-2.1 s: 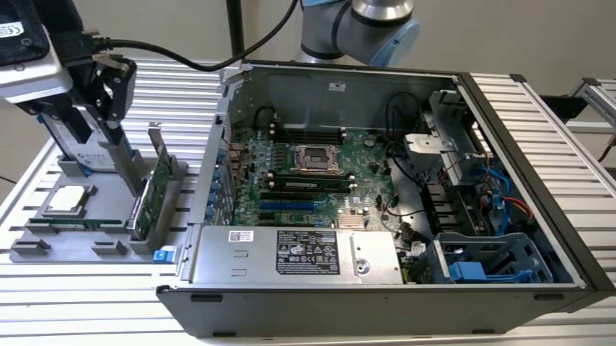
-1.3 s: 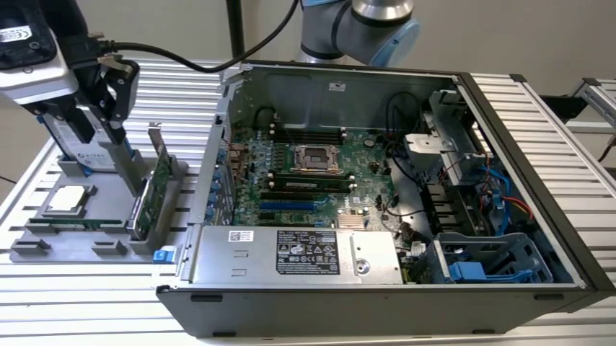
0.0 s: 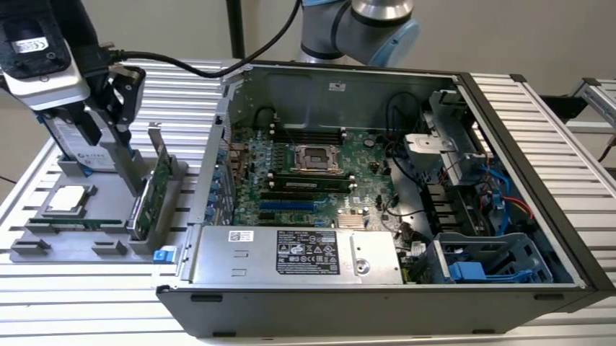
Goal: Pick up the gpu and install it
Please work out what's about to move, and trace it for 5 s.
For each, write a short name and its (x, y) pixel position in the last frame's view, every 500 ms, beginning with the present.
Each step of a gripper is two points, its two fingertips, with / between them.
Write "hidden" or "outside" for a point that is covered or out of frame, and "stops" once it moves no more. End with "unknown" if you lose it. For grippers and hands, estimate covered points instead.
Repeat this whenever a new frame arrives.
gripper: (143, 135)/(68, 132) (144, 138)/(70, 135) (146, 139)/(73, 136) (148, 140)/(76, 137) (149, 141)/(78, 138) (151, 142)/(81, 139) (152, 143)/(83, 140) (153, 145)/(85, 142) (154, 147)/(86, 144) stops

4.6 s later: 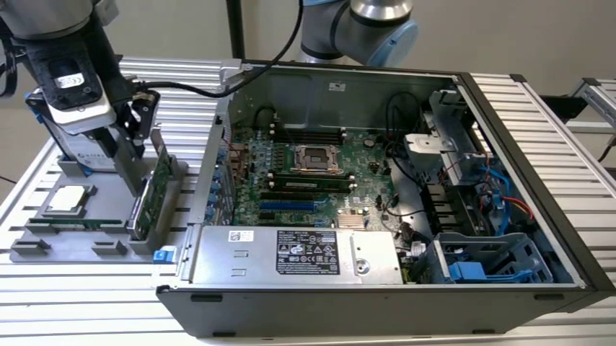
gripper: (155, 149)/(88, 146) (156, 150)/(89, 148) (157, 152)/(91, 149) (158, 155)/(93, 152) (160, 158)/(96, 156) (162, 162)/(99, 159) (164, 166)/(101, 163) (165, 169)/(103, 167) (167, 173)/(106, 171) (168, 177)/(108, 175) (170, 181)/(111, 179)

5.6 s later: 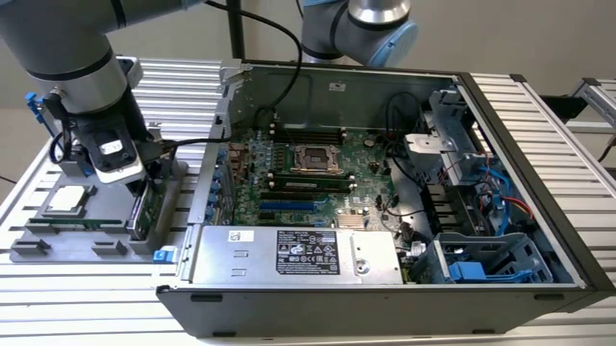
gripper: (172, 186)/(113, 184) (172, 188)/(115, 186) (173, 188)/(115, 186) (147, 192)/(147, 192) stops

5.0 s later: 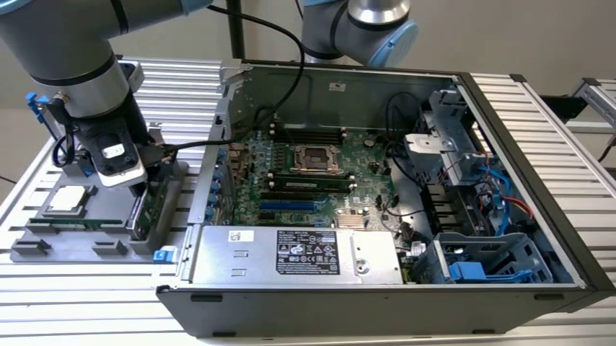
green graphics card: (151, 191) (151, 191) (151, 191) (151, 191) (151, 191) (150, 190) (149, 188) (148, 187) (147, 185) (145, 181) (143, 178)
gripper: (147, 192)/(147, 192) (147, 192)/(147, 192) (147, 192)/(147, 192) (147, 192)/(147, 192) (147, 192)/(147, 192) (146, 190)/(146, 190) (144, 187)/(144, 187) (143, 184)/(143, 184) (142, 181)/(142, 181) (140, 178)/(140, 178) (138, 174)/(138, 174)

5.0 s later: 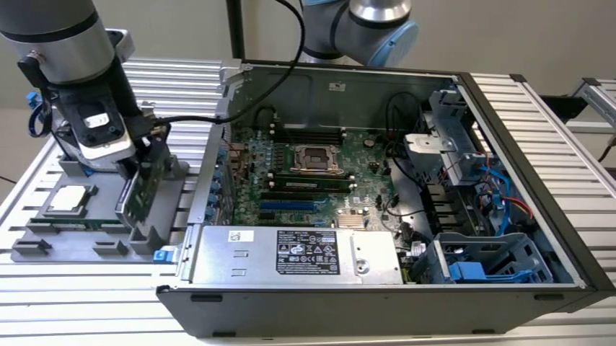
green graphics card: (143, 178) (141, 174) (139, 171) (138, 168) (136, 165) (135, 161) (133, 158) (132, 156) (130, 153) (128, 150) (127, 147)
gripper: (138, 174)/(138, 174) (136, 170)/(136, 170) (134, 166)/(134, 166) (133, 162)/(133, 162) (131, 159)/(131, 159) (130, 156)/(130, 156) (128, 153)/(128, 153) (126, 150)/(126, 150) (125, 147)/(125, 147) (124, 144)/(124, 144) (122, 141)/(122, 141)

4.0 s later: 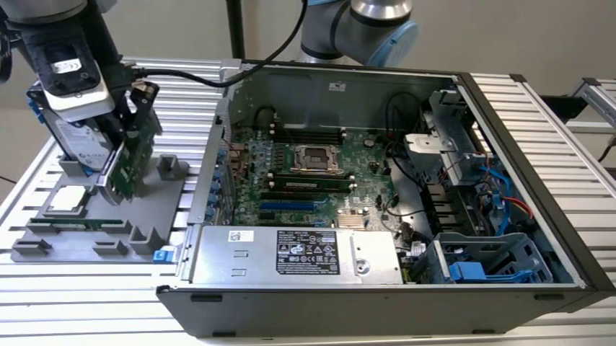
green graphics card: (130, 153) (128, 150) (127, 147) (125, 145) (124, 141) (121, 136) (118, 132) (115, 126) (112, 121) (110, 115) (107, 110)
gripper: (125, 147)/(125, 147) (124, 144)/(124, 144) (122, 141)/(122, 141) (121, 138)/(121, 138) (119, 134)/(119, 134) (117, 130)/(117, 130) (114, 124)/(114, 124) (111, 118)/(111, 118) (108, 112)/(108, 112) (106, 106)/(106, 106) (103, 101)/(103, 101)

